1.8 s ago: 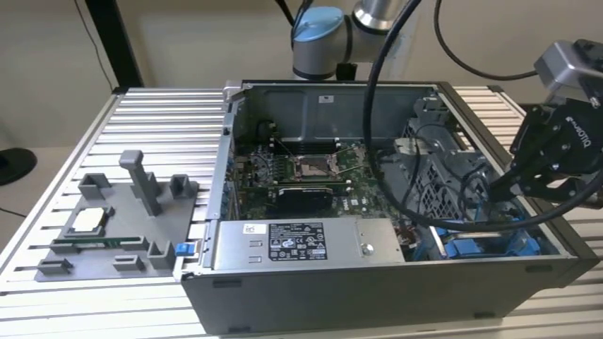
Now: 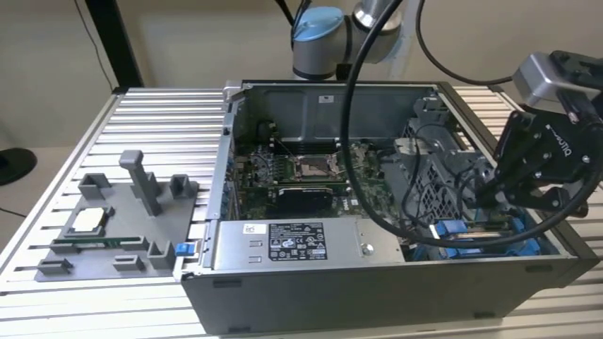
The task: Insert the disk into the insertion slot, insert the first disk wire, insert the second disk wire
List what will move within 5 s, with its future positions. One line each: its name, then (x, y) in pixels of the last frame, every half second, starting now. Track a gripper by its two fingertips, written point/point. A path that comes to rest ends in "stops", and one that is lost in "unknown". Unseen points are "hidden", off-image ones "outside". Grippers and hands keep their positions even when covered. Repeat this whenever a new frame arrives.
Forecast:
gripper: (485, 198)/(485, 198) (485, 201)/(485, 201) (486, 203)/(486, 203) (490, 205)/(490, 205) (494, 206)/(494, 206) (488, 208)/(488, 208) stops

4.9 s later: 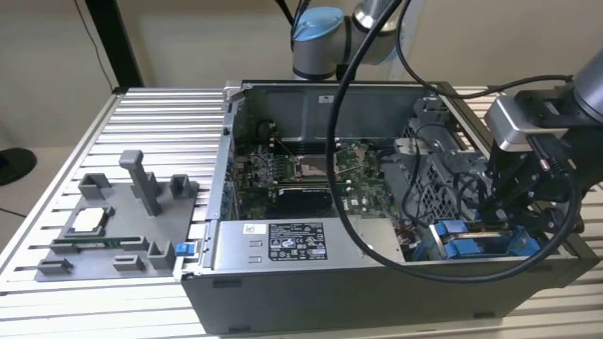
gripper: (488, 213)/(488, 213) (488, 213)/(488, 213) (486, 215)/(486, 215) (490, 221)/(490, 221) (491, 222)/(491, 222) (491, 219)/(491, 219) (493, 216)/(493, 216) (492, 214)/(492, 214) (492, 210)/(492, 210) (496, 205)/(496, 205) (504, 201)/(504, 201)

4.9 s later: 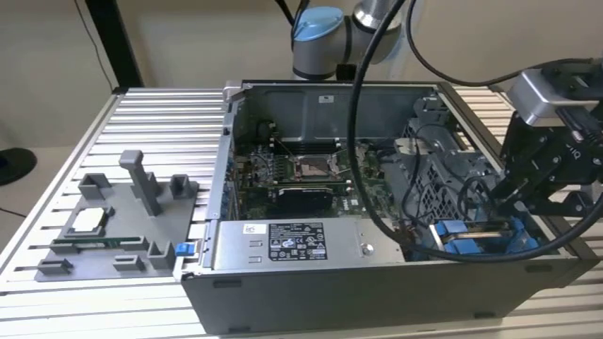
gripper: (502, 202)/(502, 202) (510, 203)/(510, 203) (513, 207)/(513, 207) (510, 200)/(510, 200) (506, 167)/(536, 232) (506, 171)/(536, 236) (506, 172)/(534, 237) (504, 167)/(529, 233) (506, 168)/(530, 235) stops

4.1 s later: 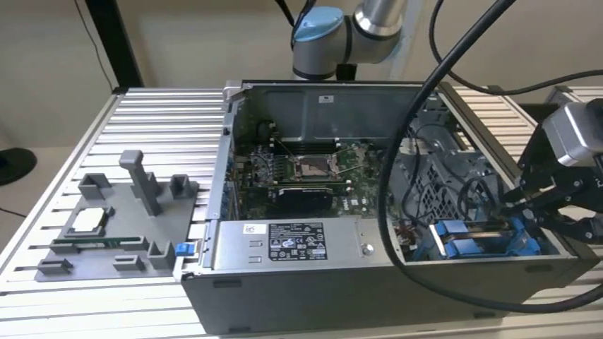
gripper: (507, 168)/(531, 235) (508, 170)/(532, 237) (506, 172)/(530, 240) (508, 209)/(508, 209) (508, 209)/(508, 209) (505, 206)/(505, 206) (492, 207)/(492, 207) (490, 216)/(490, 216) (493, 218)/(493, 218) (495, 223)/(495, 223) (488, 216)/(488, 216)

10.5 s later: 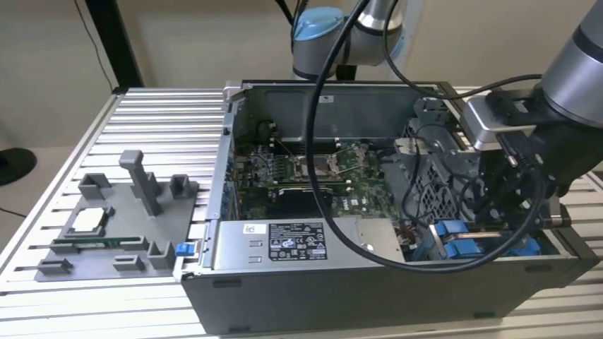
gripper: (484, 213)/(484, 213) (485, 213)/(485, 213) (486, 214)/(486, 214) (486, 215)/(486, 215) (486, 215)/(486, 215) (486, 216)/(486, 216) (484, 218)/(484, 218) (483, 220)/(483, 220) (474, 186)/(505, 245) (482, 174)/(514, 234) (490, 162)/(525, 222)

